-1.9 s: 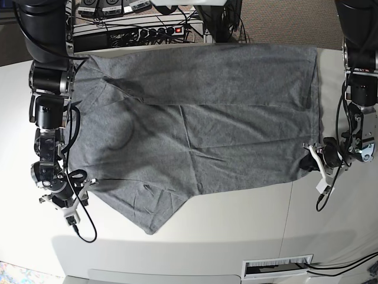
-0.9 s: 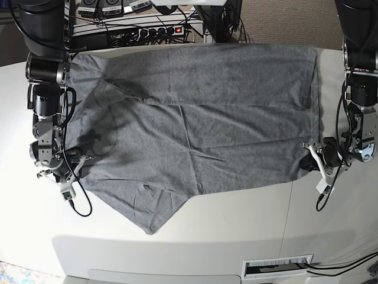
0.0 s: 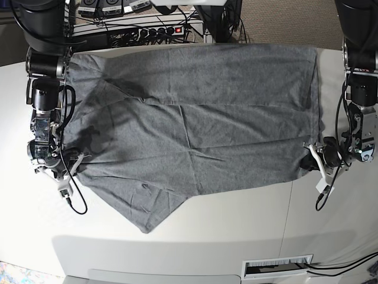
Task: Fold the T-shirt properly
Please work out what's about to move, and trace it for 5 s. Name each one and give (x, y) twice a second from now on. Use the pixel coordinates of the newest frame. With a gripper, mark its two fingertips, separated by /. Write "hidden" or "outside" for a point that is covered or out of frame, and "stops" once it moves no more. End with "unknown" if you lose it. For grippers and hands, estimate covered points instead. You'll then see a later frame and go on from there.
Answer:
grey T-shirt: (188, 125) (188, 125) (188, 125) (188, 125) (186, 124) (183, 123) (188, 124) (188, 124) (188, 124) (183, 117) (181, 114)
robot's left gripper: (303, 169)/(302, 168) (303, 169)/(302, 169) (303, 169)/(302, 168) (303, 169)/(302, 168) (303, 170)/(302, 169) (310, 173)/(308, 172) (315, 176)/(314, 176) (314, 173)/(312, 173) (312, 167)/(311, 166) (308, 159)/(307, 158) (305, 157)/(304, 157)
robot's right gripper: (75, 163)/(75, 163) (72, 188)/(71, 188) (79, 173)/(67, 178) (77, 171)/(66, 174) (73, 169)/(73, 169) (59, 174)/(58, 174) (59, 179)/(59, 179) (93, 189)/(89, 191) (93, 166)/(89, 167) (73, 146)/(69, 148) (74, 149)/(65, 153)

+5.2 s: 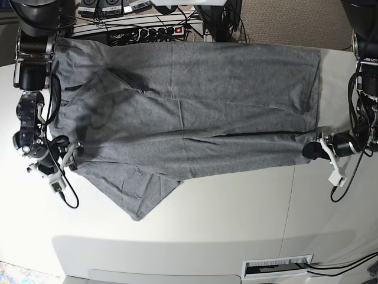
grey T-shirt: (181, 114) (181, 114) (182, 115) (182, 115) (182, 116) (187, 120) (191, 129) (192, 127) (191, 123) (187, 115) (184, 106)
robot's left gripper: (305, 157)/(304, 157) (305, 157)/(304, 157) (305, 157)/(304, 157) (305, 157)/(304, 157) (305, 160)/(304, 159) (310, 182)/(309, 181) (316, 198)/(314, 197) (324, 185)/(323, 185) (319, 165)/(318, 165) (329, 159)/(328, 158) (331, 123)/(330, 123)
robot's right gripper: (74, 160)/(63, 165) (71, 168)/(61, 173) (82, 168)/(72, 173) (79, 167)/(77, 167) (77, 168)/(77, 168) (80, 179)/(79, 179) (78, 198)/(78, 198) (87, 181)/(86, 181) (97, 165)/(96, 165) (81, 161)/(81, 161) (84, 134)/(83, 134)

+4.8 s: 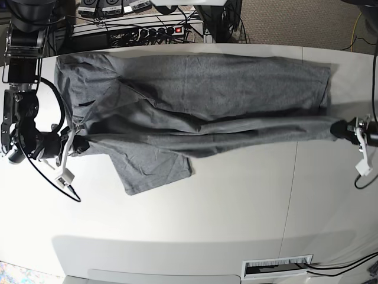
grey T-shirt: (184, 108) (184, 103) (185, 102) (191, 101) (195, 99) stops
robot's left gripper: (332, 135)/(331, 135) (332, 118)/(331, 117) (332, 118)/(331, 117) (343, 122)/(342, 121) (320, 93)/(319, 92) (345, 115)/(344, 115) (345, 111)/(344, 110) (312, 96)/(312, 95) (331, 95)/(331, 95) (340, 112)/(340, 111) (334, 92)/(333, 91)
robot's right gripper: (84, 140)/(84, 140) (76, 127)/(75, 128) (65, 124)/(65, 125) (64, 124)/(64, 125) (64, 124)/(64, 124) (64, 125)/(64, 125) (62, 125)/(62, 125) (71, 118)/(70, 118) (69, 121)/(69, 121) stops

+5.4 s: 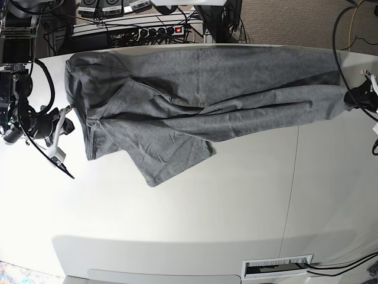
robot's left gripper: (346, 103)/(345, 102) (334, 82)/(333, 81) (342, 104)/(341, 103) (347, 101)/(336, 95) (341, 121)/(330, 114) (318, 101)/(317, 100) (286, 85)/(285, 84) stops
robot's right gripper: (69, 122)/(69, 122) (70, 123)/(69, 123) (70, 123)/(69, 124) (70, 123)/(69, 124) (75, 125)/(74, 125) (75, 148)/(75, 148) (115, 164)/(107, 169) (125, 176)/(115, 180) (138, 169)/(128, 174) (139, 166)/(131, 169) (139, 163)/(139, 163)

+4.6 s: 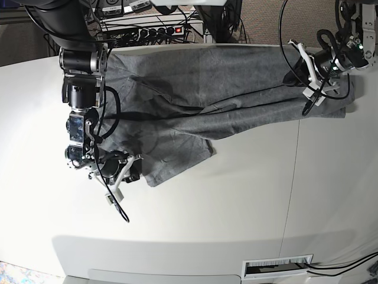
robot's right gripper: (138, 166)/(133, 168) (139, 162)/(139, 162) (141, 169)/(141, 170) (142, 171)/(131, 177) (144, 162)/(135, 169) (145, 160)/(135, 167) (143, 161)/(133, 168) (142, 173)/(132, 180) (137, 155)/(127, 162) (144, 153)/(139, 156) (146, 148)/(145, 148)

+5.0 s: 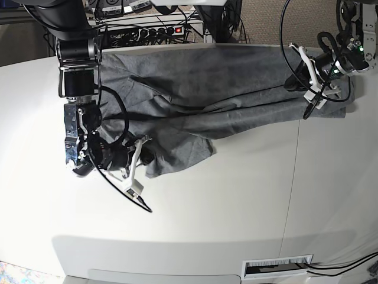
grey T-shirt: (196, 98) (196, 95) (196, 92) (196, 88) (196, 88) (196, 88) (196, 88) (196, 88) (196, 88) (194, 88) (192, 88)
robot's left gripper: (286, 90)/(285, 89) (287, 90)/(286, 89) (288, 90)/(287, 89) (288, 90)/(287, 90) (289, 91)/(288, 91) (332, 111)/(322, 105) (350, 97)/(337, 92) (350, 92)/(338, 89) (345, 91)/(336, 90) (333, 87)/(324, 85) (316, 85)/(314, 84)
robot's right gripper: (147, 150)/(146, 150) (144, 120)/(144, 121) (130, 91)/(129, 91) (98, 78)/(98, 78) (110, 104)/(103, 109) (150, 91)/(148, 94) stops

